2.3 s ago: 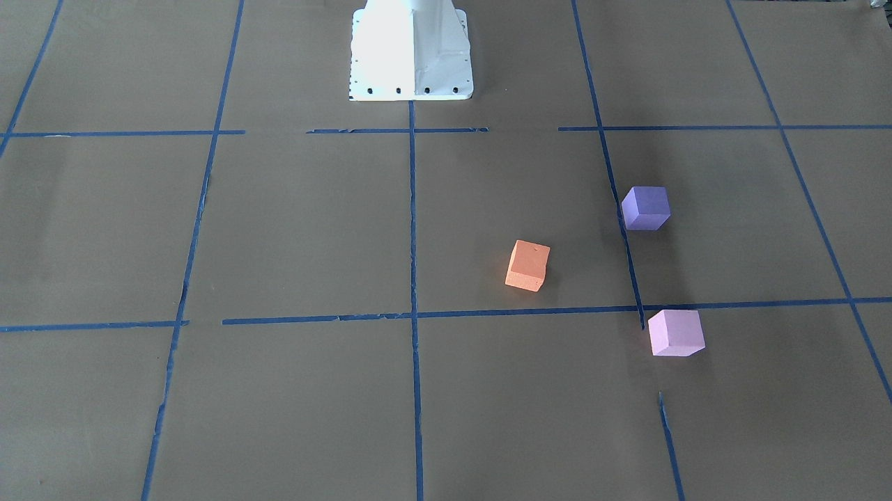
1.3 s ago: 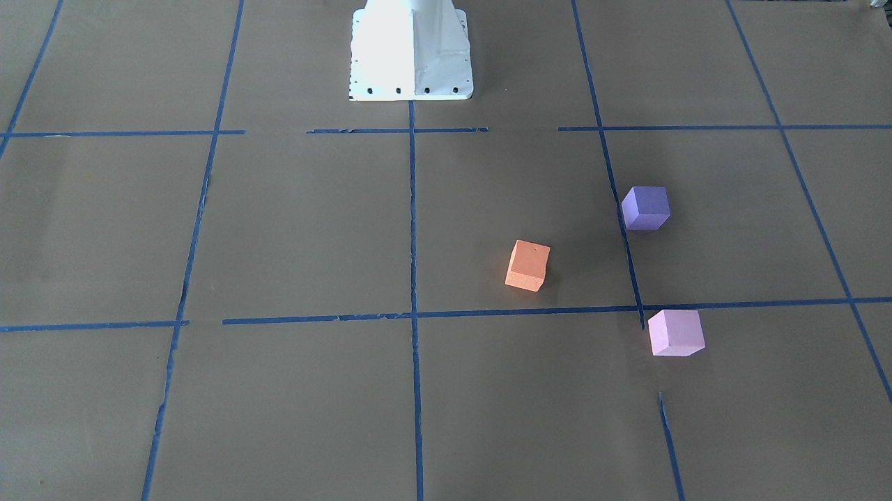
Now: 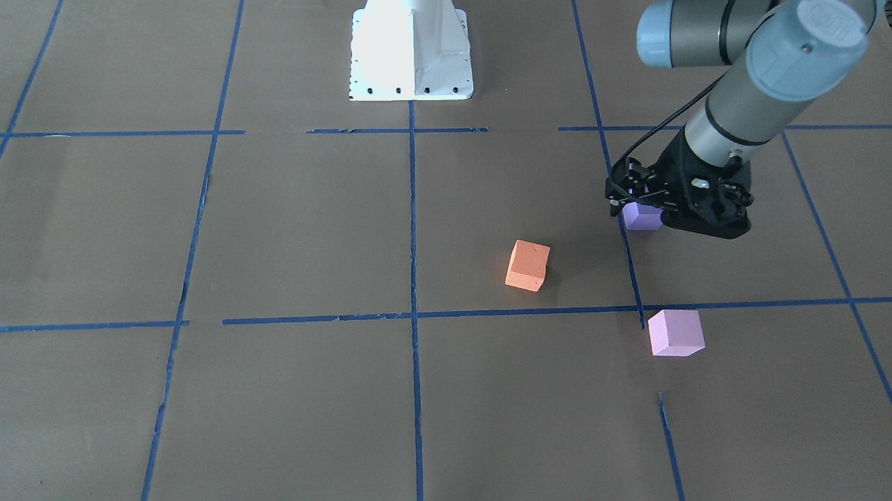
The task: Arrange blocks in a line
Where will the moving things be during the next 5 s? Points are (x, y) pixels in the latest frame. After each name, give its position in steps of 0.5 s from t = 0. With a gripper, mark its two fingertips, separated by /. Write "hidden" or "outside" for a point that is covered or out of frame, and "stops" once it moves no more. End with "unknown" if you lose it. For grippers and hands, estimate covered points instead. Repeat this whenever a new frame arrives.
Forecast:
orange cube: (527, 266) (527, 266) (527, 266) (527, 266) (527, 266) (527, 266) (526, 265) (534, 264) (567, 261) (599, 260) (632, 262)
robot's left gripper: (665, 227)/(607, 215) (603, 236)/(548, 228) (574, 246)/(523, 241) (558, 252)/(508, 247) (554, 258)/(506, 254) (549, 264)/(501, 260) (546, 268)/(504, 264) (542, 261)/(512, 258) (583, 253)/(555, 253) (647, 260)/(620, 262) (681, 262)/(653, 265)

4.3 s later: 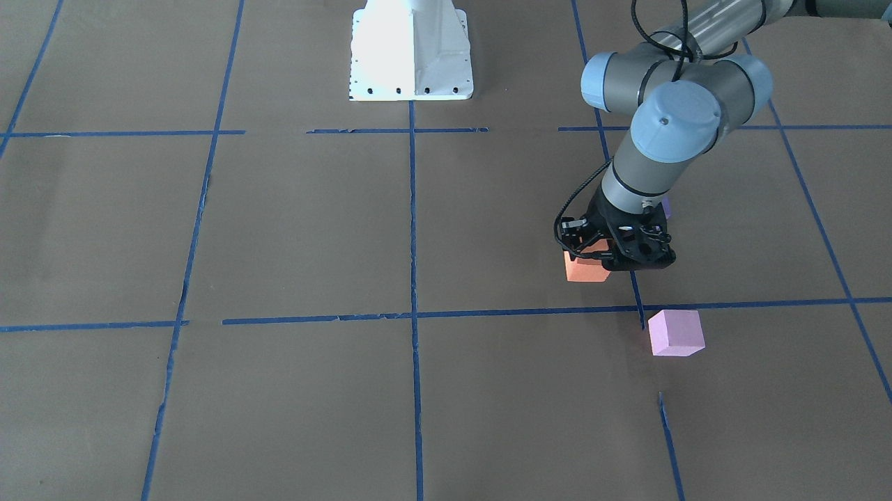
orange cube: (587, 259) (620, 261) (652, 263) (666, 262) stops
robot's left gripper: (625, 258)/(597, 260) (673, 261)/(645, 264) (681, 264)/(654, 267) (678, 260)/(652, 263) (676, 259)/(650, 261) (673, 257)/(647, 259) (683, 256)/(638, 260) (693, 255)/(644, 257) (801, 250)/(739, 244) outside outside

